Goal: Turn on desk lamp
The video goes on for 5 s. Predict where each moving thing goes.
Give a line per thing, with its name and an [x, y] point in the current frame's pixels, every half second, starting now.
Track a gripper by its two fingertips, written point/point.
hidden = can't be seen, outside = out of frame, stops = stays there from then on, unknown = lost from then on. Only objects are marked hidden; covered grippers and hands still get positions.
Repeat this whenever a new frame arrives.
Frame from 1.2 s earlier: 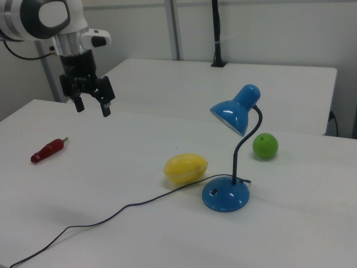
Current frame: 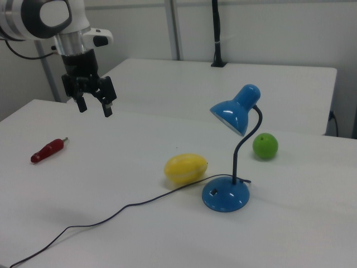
gripper: [111, 117]/[88, 113] [104, 119]/[97, 118] [101, 119]/[101, 119] [121, 131]/[120, 131] [146, 167]/[146, 167] [179, 180]/[178, 180] [199, 191]/[199, 191] [211, 190]/[211, 190] [216, 189]/[216, 189] [220, 188]/[220, 188] [220, 188]/[220, 188]

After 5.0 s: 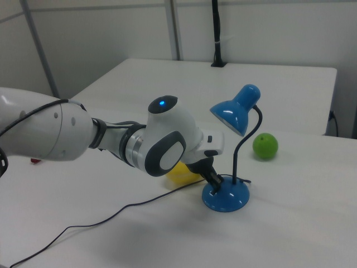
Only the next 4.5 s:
gripper: [220, 188]/[220, 188] [221, 189]/[221, 188] [224, 190]/[224, 190] [224, 189]/[224, 188] [201, 170]/[200, 170] [153, 155]/[153, 155] [114, 131]/[113, 131] [98, 122]/[97, 122] [108, 123]/[95, 121] [113, 119]/[90, 117]

